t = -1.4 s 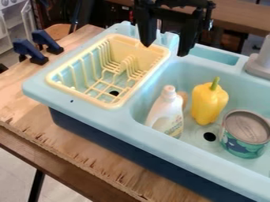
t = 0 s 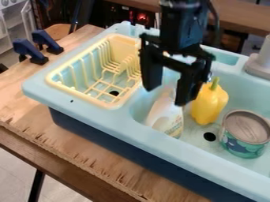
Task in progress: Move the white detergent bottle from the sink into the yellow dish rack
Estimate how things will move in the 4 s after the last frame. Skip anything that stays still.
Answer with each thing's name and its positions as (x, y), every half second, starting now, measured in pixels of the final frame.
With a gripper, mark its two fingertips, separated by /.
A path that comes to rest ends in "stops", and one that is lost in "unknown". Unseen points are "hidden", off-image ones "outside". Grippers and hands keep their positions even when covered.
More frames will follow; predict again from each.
white detergent bottle: (165, 118) (166, 116) (167, 114) (154, 72) (111, 30) (116, 53) (121, 76) (121, 79) (116, 79)
black robot gripper: (149, 90)/(180, 105) (155, 90)/(178, 102) (161, 91)/(176, 100) (141, 45)/(160, 50) (97, 0)/(113, 4) (104, 28)/(121, 31) (111, 56)/(129, 59) (111, 66)/(139, 70) (126, 35)/(160, 44)

